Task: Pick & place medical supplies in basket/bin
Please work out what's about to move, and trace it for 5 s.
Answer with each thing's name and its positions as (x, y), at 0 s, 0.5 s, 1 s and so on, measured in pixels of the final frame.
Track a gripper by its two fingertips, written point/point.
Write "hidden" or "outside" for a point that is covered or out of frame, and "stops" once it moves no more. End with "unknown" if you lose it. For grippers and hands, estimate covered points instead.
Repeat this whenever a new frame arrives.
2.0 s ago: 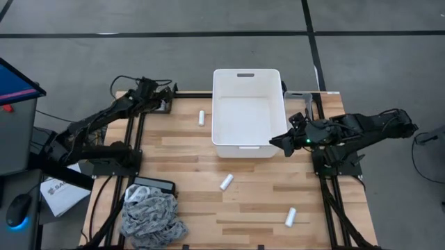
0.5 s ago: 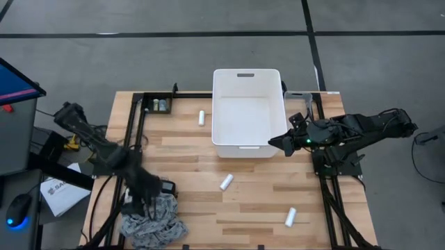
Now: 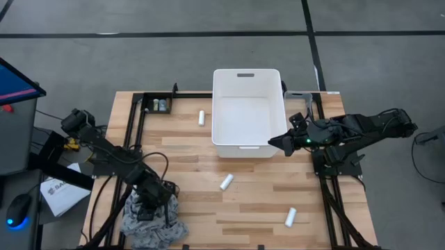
grey patterned cloth: (152, 219) (156, 210) (207, 112) (245, 96) (244, 95) (241, 104) stops
robot's left gripper: (153, 206)/(152, 212) (146, 201)/(146, 201) (183, 117)/(183, 117) (241, 89)/(241, 89) (241, 91)/(241, 91) (230, 69)/(234, 75) (182, 104)/(189, 107) (188, 120)/(194, 118) (195, 119)/(201, 119) (199, 122)/(205, 122) (199, 124)/(200, 124)
robot's right gripper: (268, 142)/(271, 140) (269, 143)/(271, 141) (268, 140)/(271, 137) (272, 134)/(274, 132) stops

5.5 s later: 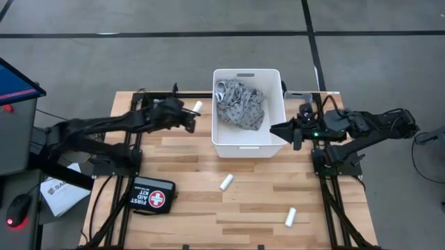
white gauze roll: (195, 110) (203, 110) (210, 110) (212, 110) (212, 111) (212, 111) (212, 111) (212, 111) (217, 110) (250, 110) (297, 98)
robot's left gripper: (194, 115)/(195, 116) (198, 109)/(198, 110) (211, 116)/(211, 117) (212, 117)/(212, 118) (212, 118)/(212, 119) (212, 118)/(212, 119) (212, 118)/(212, 119) (212, 118)/(212, 119) (210, 120)/(211, 125) (197, 112)/(199, 119) (193, 106)/(195, 111)
robot's right gripper: (270, 130)/(272, 127) (260, 120)/(261, 113) (227, 109)/(228, 103) (220, 112)/(218, 106) (214, 112)/(213, 106) (206, 112)/(204, 105) (205, 113)/(204, 110) (205, 113)/(204, 111) (208, 110)/(208, 108) (238, 110)/(238, 108) (292, 95)/(294, 94)

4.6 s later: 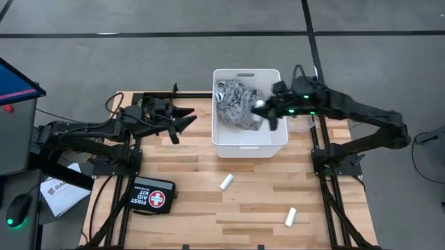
white gauze roll: (258, 110) (307, 95) (301, 96) (298, 98) (294, 102) (293, 105) (293, 106) (293, 106) hidden (293, 106) (293, 106)
robot's left gripper: (194, 110)/(197, 116) (193, 105)/(196, 111) (194, 106)/(196, 111) (194, 105)/(196, 110) (194, 105)/(196, 110) (194, 105)/(196, 110) (194, 105)/(196, 110) (194, 105)/(196, 110) (193, 105)/(196, 109) (193, 109)/(194, 113) (189, 119)/(191, 124)
robot's right gripper: (250, 110)/(251, 108) (300, 94)/(303, 93) (299, 94)/(303, 94) (300, 92)/(301, 94) (295, 106)/(296, 109) (299, 99)/(300, 104) (297, 92)/(299, 100) (294, 75)/(298, 81) (278, 110)/(279, 105) (261, 153)/(259, 144) (249, 177)/(245, 168)

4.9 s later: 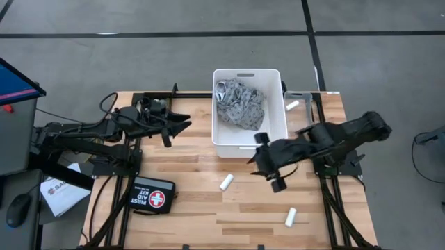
robot's left gripper: (190, 116)/(192, 121) (186, 122)/(188, 127) (186, 122)/(187, 128) stops
robot's right gripper: (251, 173)/(248, 164) (239, 188)/(234, 182) (228, 192)/(223, 187) (226, 185)/(222, 181) (228, 188)/(224, 184) (228, 186)/(224, 182) (227, 185)/(224, 181) (226, 184)/(225, 183) (220, 185)/(220, 184) (211, 178)/(211, 177) (211, 149)/(211, 148)

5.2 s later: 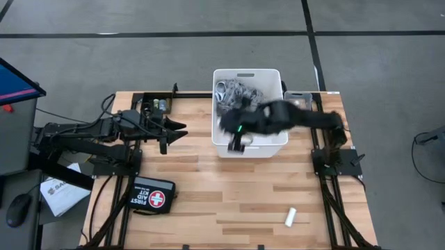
white gauze roll: hidden hidden (298, 67) (302, 87) (300, 104) (299, 109) (300, 114) (294, 109) stops
robot's left gripper: (186, 126)/(187, 132) (186, 126)/(188, 132) (186, 124)/(188, 129) (185, 121)/(187, 127) (185, 119)/(187, 124) (185, 117)/(188, 122) stops
robot's right gripper: (226, 122)/(226, 121) (270, 66)/(270, 66) (298, 55)/(299, 55) (302, 90)/(302, 90) (299, 101)/(299, 101) (299, 103)/(299, 103) (299, 112)/(300, 112) (301, 104)/(309, 107) (302, 91)/(311, 94) (299, 109)/(301, 108) (293, 186)/(294, 184)

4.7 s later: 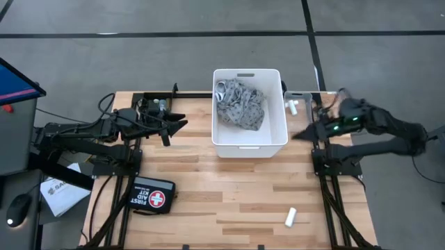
white gauze roll: (291, 217) (291, 217) (291, 217) hidden hidden hidden hidden hidden hidden (269, 144) (279, 113)
robot's right gripper: (291, 138)/(291, 137) (298, 209)/(299, 205) (300, 217)/(307, 216) (291, 214)/(300, 212) (287, 219)/(297, 216) (287, 219)/(297, 216) (288, 217)/(298, 214) (291, 217)/(296, 215) (275, 221)/(278, 218) (266, 148)/(270, 145) (296, 86)/(301, 85)

